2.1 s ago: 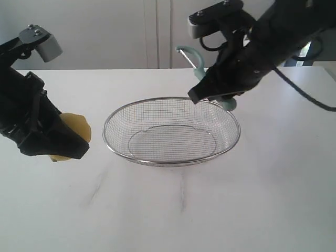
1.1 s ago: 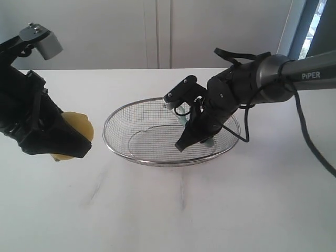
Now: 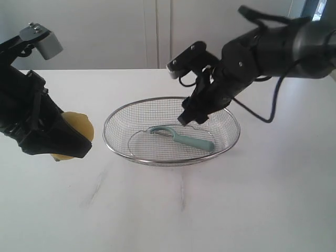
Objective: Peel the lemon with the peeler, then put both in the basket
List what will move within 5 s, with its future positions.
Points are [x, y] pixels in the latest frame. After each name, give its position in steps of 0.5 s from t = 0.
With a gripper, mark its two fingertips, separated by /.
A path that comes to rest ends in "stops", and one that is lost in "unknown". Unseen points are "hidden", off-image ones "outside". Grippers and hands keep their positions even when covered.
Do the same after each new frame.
yellow lemon: [72, 135] [81, 119] [89, 104] [105, 103] [131, 124] [145, 134] [150, 136] [154, 138] stops
robot's left gripper: [72, 132]/[90, 149] [72, 128]/[91, 145] [75, 119]/[95, 134] [111, 92]/[135, 106] [138, 123]/[159, 135] [139, 130]/[159, 142] [135, 121]/[163, 135] [123, 99]/[125, 100] outside outside outside
robot's right gripper: [191, 117]/[211, 99] [265, 100]/[265, 100] [300, 91]/[301, 91] [305, 85]/[305, 85] [302, 85]/[302, 85] stops

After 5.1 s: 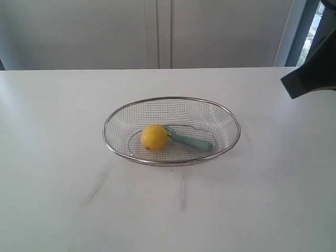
robot's right gripper: [301, 84]/[302, 84] [301, 84]/[302, 84] [301, 84]/[302, 84] [301, 84]/[302, 84] [301, 83]/[301, 83] [301, 83]/[301, 83] [302, 83]/[302, 83] [302, 83]/[302, 83] [302, 83]/[302, 83] outside outside

